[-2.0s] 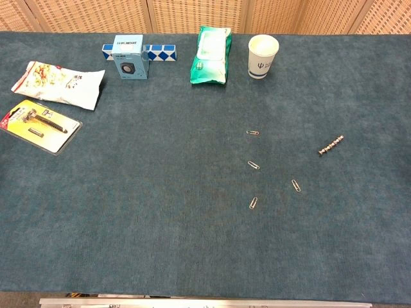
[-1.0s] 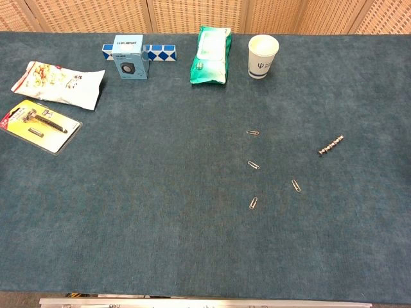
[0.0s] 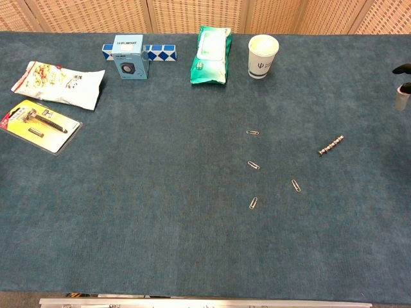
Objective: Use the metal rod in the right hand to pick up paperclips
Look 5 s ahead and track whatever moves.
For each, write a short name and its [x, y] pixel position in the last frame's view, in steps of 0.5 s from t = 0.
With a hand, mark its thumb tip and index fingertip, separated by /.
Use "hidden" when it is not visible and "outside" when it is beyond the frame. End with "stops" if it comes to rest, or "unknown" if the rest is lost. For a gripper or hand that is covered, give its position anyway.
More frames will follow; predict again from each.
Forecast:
five-fingered robot hand: [410, 138]/[399, 108] [391, 138]/[374, 107] [374, 143]/[359, 114] [363, 148]/[348, 124] [356, 145]/[344, 128] [352, 143]/[342, 130] [345, 145]/[337, 133] [337, 146]/[331, 136] [340, 142]/[335, 134] stops

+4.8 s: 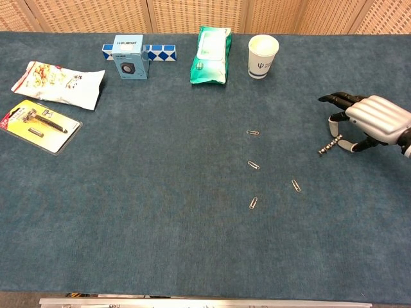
beaded metal rod: [331, 144] [330, 145] [328, 143] [323, 142] [315, 146] [307, 153] [309, 164] [308, 172] [290, 166] [275, 158] [262, 153]
silver paperclip: [296, 185] [296, 185] [296, 185] [296, 185] [296, 185] [296, 185] [298, 184] [298, 183] [281, 176] [266, 168] [254, 164]
five-fingered robot hand: [339, 143]/[335, 136] [338, 143]/[334, 136] [337, 141]/[333, 134] [333, 139]/[329, 132] [325, 142]/[321, 136] [317, 149]/[313, 142] [319, 161]/[314, 154] [317, 170]/[312, 163] [299, 163]/[294, 156] [283, 155]/[278, 149] [270, 151]/[265, 146]

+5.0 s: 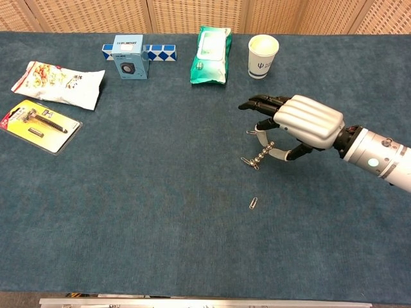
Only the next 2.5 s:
beaded metal rod: [262, 153] [274, 145] [309, 141] [328, 148] [339, 149] [336, 147]
silver paperclip: [254, 164] [265, 156] [297, 151] [317, 158] [343, 166] [344, 162]
silver paperclip: [247, 161] [257, 153] [290, 146] [309, 155] [341, 166] [344, 162]
five-fingered robot hand: [270, 151]/[265, 146] [283, 143]/[277, 137] [318, 140]/[314, 132] [338, 147]/[333, 140] [354, 149]/[340, 128] [377, 141]/[360, 112]

